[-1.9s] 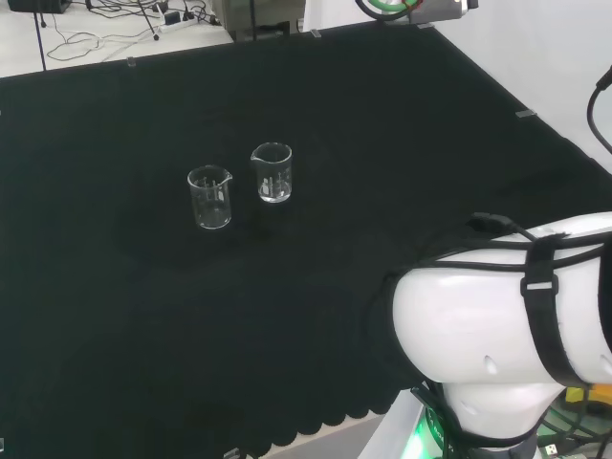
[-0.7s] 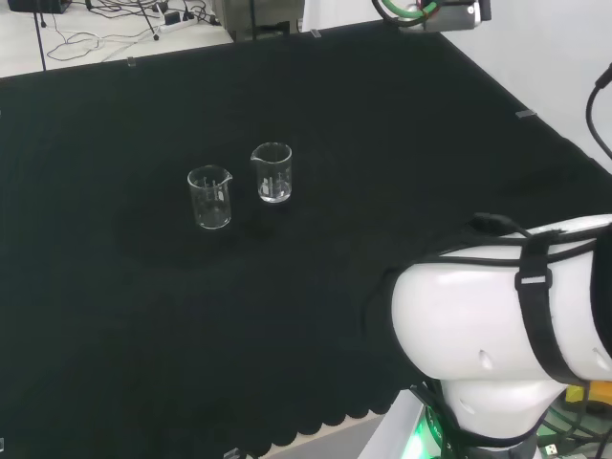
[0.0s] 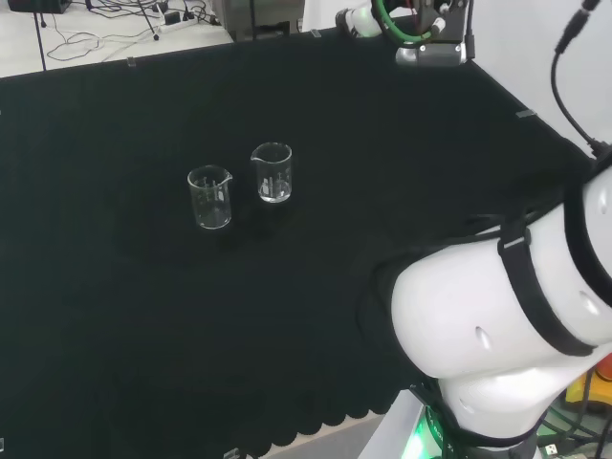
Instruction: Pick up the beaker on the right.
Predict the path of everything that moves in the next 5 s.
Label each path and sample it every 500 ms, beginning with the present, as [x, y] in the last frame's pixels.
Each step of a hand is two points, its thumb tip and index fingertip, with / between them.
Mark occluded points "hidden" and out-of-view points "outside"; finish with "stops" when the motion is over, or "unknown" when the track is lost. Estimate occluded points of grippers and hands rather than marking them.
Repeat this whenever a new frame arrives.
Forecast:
white and black robot hand: [340, 21]/[338, 0] [326, 65]/[326, 29] [326, 84]/[326, 43] [309, 91]/[308, 49] [303, 134]/[299, 95] [297, 144]/[290, 102] [295, 153]/[288, 112] [294, 162]/[285, 122] [292, 170]/[282, 131] [287, 174]/[277, 135] [283, 175]/[275, 134]

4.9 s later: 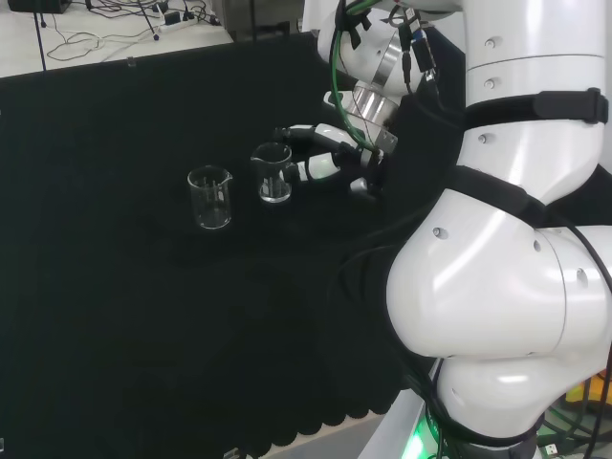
white and black robot hand: [284, 174]/[275, 134] [279, 177]/[272, 135] [275, 179]/[269, 135] [273, 179]/[266, 134] [272, 179]/[265, 135] [270, 180]/[264, 137] [270, 182]/[263, 139] [267, 183]/[260, 141] [265, 182]/[257, 142] [263, 182]/[254, 145] [262, 177]/[257, 142]

